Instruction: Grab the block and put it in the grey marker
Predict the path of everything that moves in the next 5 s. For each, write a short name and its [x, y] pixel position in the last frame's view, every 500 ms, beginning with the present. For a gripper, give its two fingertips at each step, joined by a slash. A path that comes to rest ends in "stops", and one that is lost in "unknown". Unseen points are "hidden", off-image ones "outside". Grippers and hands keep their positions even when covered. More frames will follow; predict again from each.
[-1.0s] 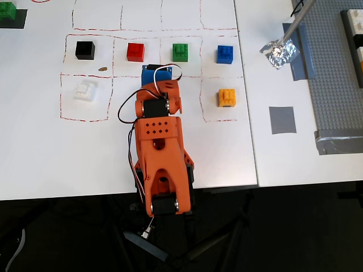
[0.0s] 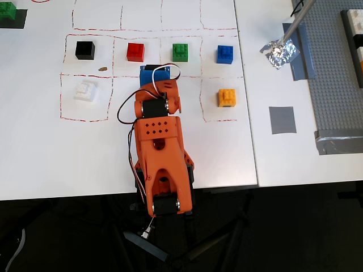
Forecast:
white block: [85, 91] [85, 91] [85, 91] hidden hidden hidden hidden hidden hidden [126, 83] hidden
gripper: [152, 72]/[152, 72] [152, 72]/[152, 72] [139, 81]/[139, 81] [110, 99]/[110, 99] [104, 99]/[113, 77] [98, 102]/[109, 75] [94, 100]/[106, 74] [94, 105]/[103, 84] [91, 103]/[97, 89] [116, 96]/[128, 83] [185, 102]/[201, 95]

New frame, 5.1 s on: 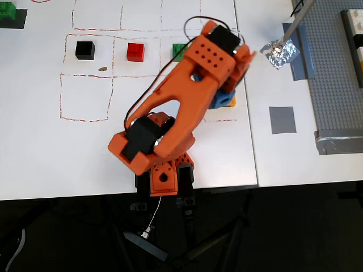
gripper: [198, 107]/[214, 102] [258, 108]/[274, 107] [274, 119]/[289, 119] [281, 123]/[296, 123] [277, 129]/[305, 129] [267, 124]/[294, 124] [219, 104]/[219, 104] [180, 78]/[180, 78] [158, 73]/[158, 73] [156, 73]/[156, 73] [156, 69]/[156, 69]

